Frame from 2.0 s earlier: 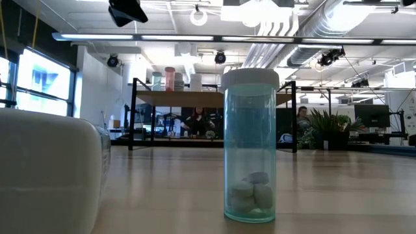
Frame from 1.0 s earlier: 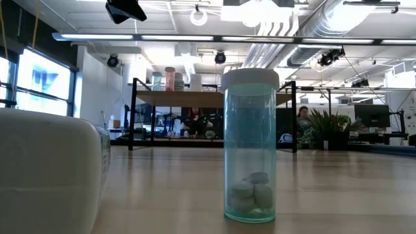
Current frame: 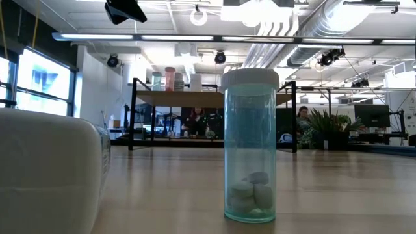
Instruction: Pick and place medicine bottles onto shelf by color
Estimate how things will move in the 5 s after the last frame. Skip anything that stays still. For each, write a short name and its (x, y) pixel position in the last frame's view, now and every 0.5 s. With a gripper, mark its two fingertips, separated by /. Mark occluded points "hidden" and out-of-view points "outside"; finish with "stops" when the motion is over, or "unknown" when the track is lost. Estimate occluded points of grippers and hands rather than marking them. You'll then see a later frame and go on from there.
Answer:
teal pill bottle: hidden hidden hidden hidden hidden hidden (346, 71) (302, 62) (262, 52) (254, 55) (251, 64)
robot's left gripper: (146, 21)/(143, 1) (146, 21)/(143, 1) (146, 22)/(144, 2) (146, 22)/(144, 2) (146, 22)/(144, 2) (147, 23)/(145, 4) (150, 28)/(150, 11) (153, 38)/(156, 25) (155, 53)/(161, 43) (155, 56)/(161, 48) (154, 56)/(161, 48)
robot's right gripper: outside outside outside outside outside outside (406, 65)/outside (291, 52)/(300, 61) (256, 41)/(261, 47) (251, 41)/(255, 46) (252, 57)/(256, 60)

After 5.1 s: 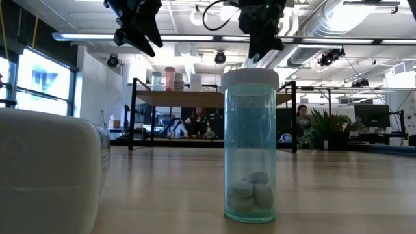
robot's right gripper: (251, 58)/(254, 62) (250, 72)/(252, 75) (251, 76)/(254, 79) (249, 76)/(252, 79) (249, 77)/(252, 80) (246, 77)/(250, 80) (250, 77)/(254, 80) (253, 78)/(256, 81) (249, 77)/(254, 81) (249, 76)/(254, 80) (246, 67)/(251, 71)

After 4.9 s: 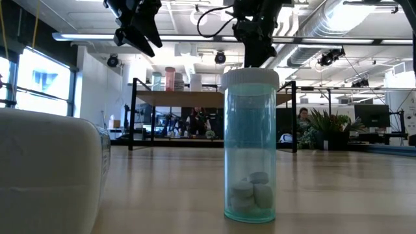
robot's left gripper: (154, 56)/(161, 48) (154, 56)/(161, 48) (154, 54)/(161, 45) (144, 39)/(143, 23) (101, 26)/outside (82, 2)/outside outside (125, 36)/outside (100, 59)/outside (101, 95)/outside (113, 98)/outside
robot's right gripper: (246, 69)/(251, 73) (244, 48)/(249, 54) (241, 17)/(246, 28) (241, 2)/(250, 17) (232, 6)/(246, 23) outside/(243, 20) outside/(250, 16) outside/(250, 17) outside/(248, 19) stops

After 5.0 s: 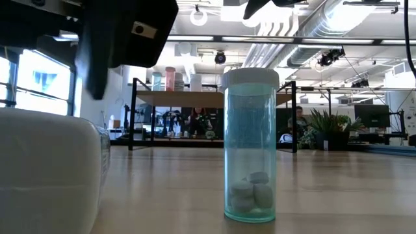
white labeled medicine bottle: (51, 172) (49, 165) (125, 156) (200, 148) (197, 150) stops
robot's left gripper: (113, 98)/outside (116, 139)/outside (170, 157)/(108, 180) (213, 149)/(189, 164) (221, 121)/(206, 128) (223, 99)/(210, 99) (223, 61)/(219, 56) (208, 43)/(206, 35) (182, 22)/(180, 11) (140, 12)/outside (129, 10)/outside
robot's right gripper: outside/(248, 19) outside/(249, 19) outside/(250, 18) (224, 8)/(243, 27) (229, 17)/(246, 32) (233, 5)/(248, 20) (232, 14)/(244, 26) (235, 17)/(244, 29) (234, 17)/(242, 30) outside/(220, 20) (192, 16)/(206, 39)

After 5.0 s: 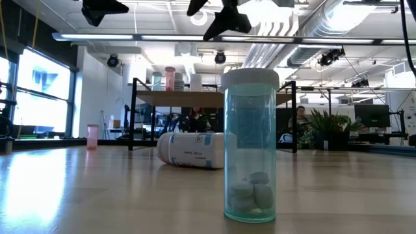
white labeled medicine bottle: (198, 150) (198, 150) (198, 150) (198, 150) (200, 150) (204, 150) (202, 131) (197, 100) (192, 70) (195, 30) (206, 5)
robot's left gripper: (129, 10)/outside (129, 11)/outside (123, 12)/outside (107, 40)/(100, 25) (84, 65)/(78, 58) (83, 66)/(77, 59) (83, 66)/(77, 59) (83, 66)/(77, 59) (83, 66)/(77, 59) (87, 66)/(84, 60) (113, 45)/(115, 37)
robot's right gripper: (192, 16)/(206, 39) (174, 46)/(192, 68) (163, 80)/(185, 98) (150, 91)/(174, 109) (155, 120)/(178, 133) (168, 148)/(192, 156) (180, 150)/(193, 155) (182, 130)/(195, 136) (170, 71)/(182, 80) (178, 18)/(186, 28) outside

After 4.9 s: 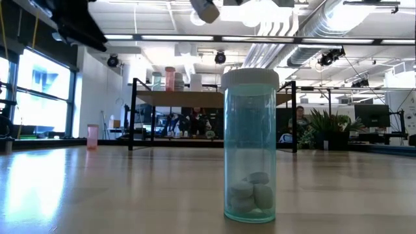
white labeled medicine bottle: (203, 7) (216, 0) hidden hidden hidden (224, 0) (231, 0) (238, 0) (244, 5) (257, 1) (253, 1)
robot's left gripper: (106, 52)/(107, 44) (124, 24)/(130, 17) (123, 14)/(131, 10) (124, 13)/(132, 7) (129, 13)/(136, 6) (135, 13)/(139, 5) (134, 15)/(138, 8) stops
robot's right gripper: outside/(197, 1) outside outside outside outside outside outside outside outside outside outside

